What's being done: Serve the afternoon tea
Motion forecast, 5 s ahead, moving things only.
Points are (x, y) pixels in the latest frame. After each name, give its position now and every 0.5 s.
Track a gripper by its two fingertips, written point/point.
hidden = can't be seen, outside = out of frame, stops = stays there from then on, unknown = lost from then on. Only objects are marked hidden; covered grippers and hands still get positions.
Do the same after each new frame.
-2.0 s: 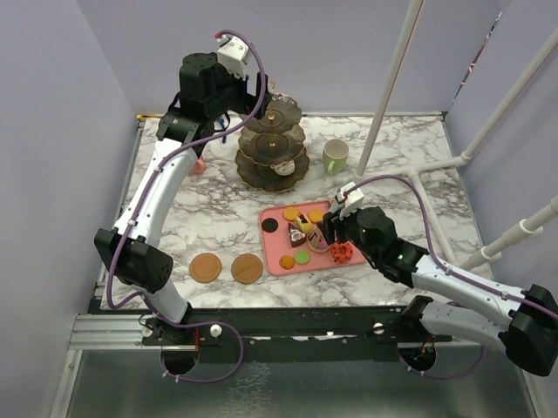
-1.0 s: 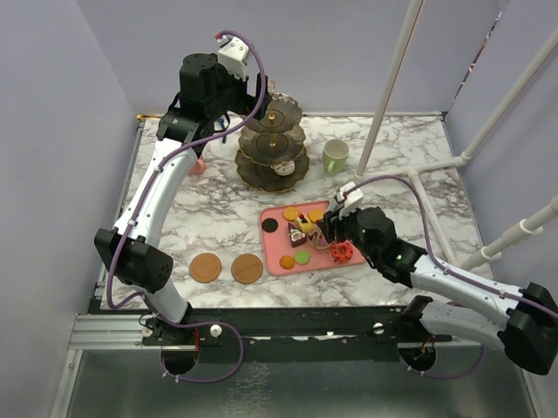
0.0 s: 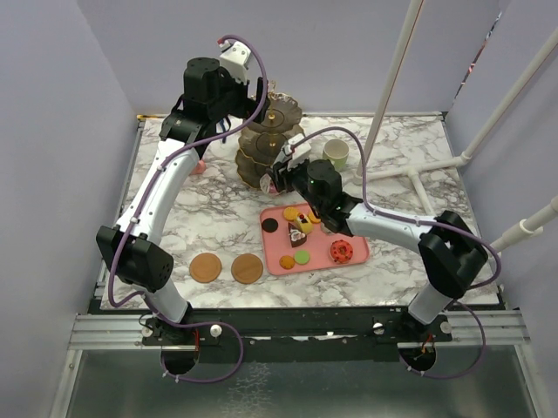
three-tier cake stand: (272, 147) (272, 147) (272, 147) (272, 146) (272, 145) (272, 145) (272, 145) (274, 145) (270, 150) (262, 156) (256, 162)
pink frosted pastry: (270, 185) (265, 178) (269, 176) (273, 175) (275, 175) (276, 175) (276, 175) (277, 175) (276, 178) (273, 183) (271, 187)
metal serving tongs: (279, 169) (274, 165) (279, 166) (285, 167) (296, 174) (307, 196) (309, 203) (311, 201) (311, 198) stops
robot's left gripper: (239, 88)/(269, 101) (236, 91)/(267, 104) (235, 91)/(266, 105) (233, 92)/(265, 106) (233, 92)/(264, 106) (233, 92)/(264, 106) (239, 91)/(269, 105) (263, 88)/(277, 94) (271, 92)/(271, 92) (262, 101)/(262, 101) (233, 90)/(270, 89)
robot's right gripper: (269, 169)/(282, 160) (264, 164)/(278, 157) (273, 167)/(287, 161) (278, 165)/(296, 157) (288, 171)/(305, 163) (299, 198)/(312, 190) (301, 205)/(312, 198) (304, 205)/(316, 198) (306, 194)/(318, 187) (305, 187)/(317, 180) (302, 195)/(313, 187)

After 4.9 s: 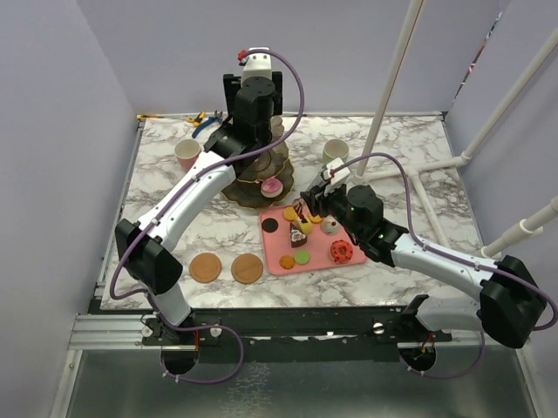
metal serving tongs: (310, 192) (310, 203) (309, 199) (310, 202) (309, 208) (308, 210) stops
robot's left gripper: (238, 92)/(267, 91) (233, 95)/(270, 101) (215, 97)/(251, 104) stops
robot's right gripper: (303, 191)/(314, 184) (303, 206)/(314, 198) (302, 203)/(312, 195) (301, 200)/(312, 192) (303, 209)/(314, 202) (298, 209)/(311, 201) (299, 208)/(310, 201) (305, 208)/(316, 201) (301, 208)/(312, 201) stops

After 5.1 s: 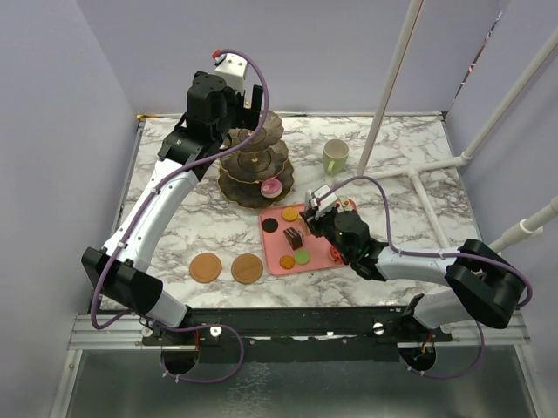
pink frosted pastry: (271, 187) hidden hidden hidden hidden hidden (281, 170) stops
yellow cake piece: (309, 225) (291, 215) (272, 205) (259, 195) (260, 189) (272, 181) stops
metal serving tongs: (308, 211) (292, 201) (276, 191) (264, 182) (263, 176) (278, 168) (283, 170) (296, 173) (324, 194) (333, 207) (339, 216)
robot's right gripper: (303, 209)/(308, 206) (299, 197)/(306, 192) (267, 190)/(273, 183) (254, 185)/(261, 179) (259, 178)/(266, 173) (271, 171)/(279, 164) (273, 175)/(284, 165) (283, 175)/(297, 164) (313, 194)/(330, 184) (335, 214)/(352, 208) (337, 216)/(352, 211)

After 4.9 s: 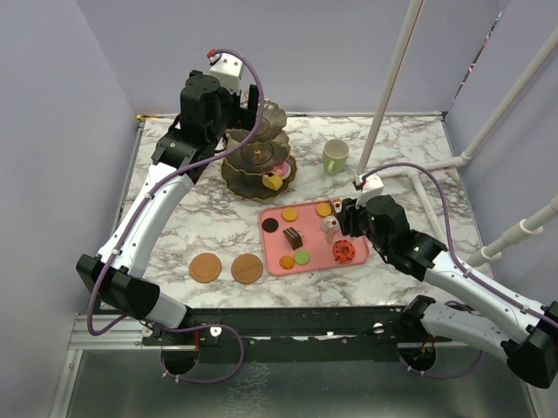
metal serving tongs: (340, 217) (338, 216) (336, 215) (334, 214) (334, 209) (333, 199) (325, 197) (318, 195) (317, 195) (318, 195) (323, 188)
green mug: (335, 156) (335, 156) (335, 156) (335, 156) (335, 156) (335, 156) (335, 156) (335, 156) (335, 156) (334, 154) (318, 146)
robot's left gripper: (215, 95)/(252, 105) (215, 95)/(252, 105) (215, 95)/(252, 105) (215, 95)/(252, 105) (212, 94)/(250, 104) (214, 98)/(251, 109) (215, 105)/(251, 117) (214, 107)/(250, 119) stops
robot's right gripper: (338, 214)/(351, 210) (335, 214)/(349, 210) (334, 224)/(352, 219) (343, 219)/(346, 218) (338, 216)/(345, 213) (345, 208)/(345, 208) (327, 190)/(342, 188) (316, 193)/(334, 193) (314, 187)/(325, 188) (316, 193)/(321, 194) (319, 195)/(319, 195)

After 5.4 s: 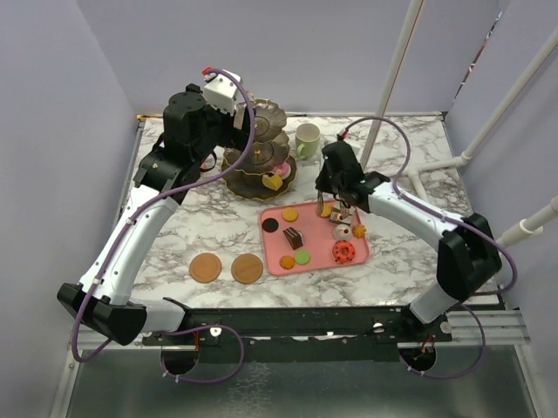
metal serving tongs: (327, 183) (311, 141) (292, 142) (280, 151) (275, 154) (276, 157) (274, 162) (269, 167) (263, 172) (273, 189) (282, 198)
robot's left gripper: (216, 109)/(251, 124) (232, 115)/(264, 135) (265, 133)/(284, 164) (275, 140)/(287, 172) (283, 150)/(287, 165) (289, 164)/(289, 164) (290, 169)/(290, 170) (289, 171)/(289, 172) (283, 174)/(283, 175) (289, 201)/(289, 202) (287, 199)/(287, 199)
robot's right gripper: (319, 181)/(319, 181) (304, 144)/(304, 144) (288, 157)/(288, 157) (280, 168)/(280, 168) (270, 172)/(270, 172) (275, 173)/(275, 173) (285, 178)/(285, 178) (288, 185)/(288, 181) (296, 196)/(286, 159) (288, 187)/(284, 152) (283, 206)/(278, 175)

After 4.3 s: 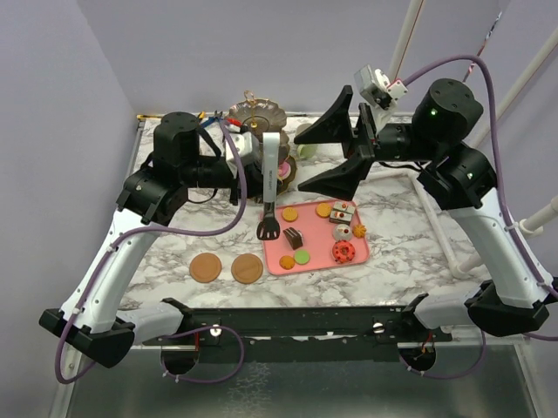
metal serving tongs: (269, 185) (278, 194) (284, 200) (284, 201) (284, 201) (289, 199) (312, 199) (344, 217) (350, 225) (353, 230) (352, 231)
robot's left gripper: (283, 185)/(283, 186) (286, 200)/(286, 201) (287, 197)/(287, 198) (287, 196)/(287, 197) (285, 197)/(285, 198) (285, 178)/(287, 201) (267, 152)/(280, 193) (251, 132)/(278, 162) (243, 124)/(275, 149) (242, 126)/(274, 149) (240, 129)/(272, 151)
robot's right gripper: (299, 184)/(294, 142) (288, 200)/(283, 167) (277, 212)/(273, 181) (278, 210)/(272, 180) (278, 208)/(272, 186) (280, 203)/(280, 186) (304, 194)/(312, 180) (335, 204)/(349, 197) (347, 211)/(360, 208) (353, 217)/(364, 216) (351, 218)/(364, 217)

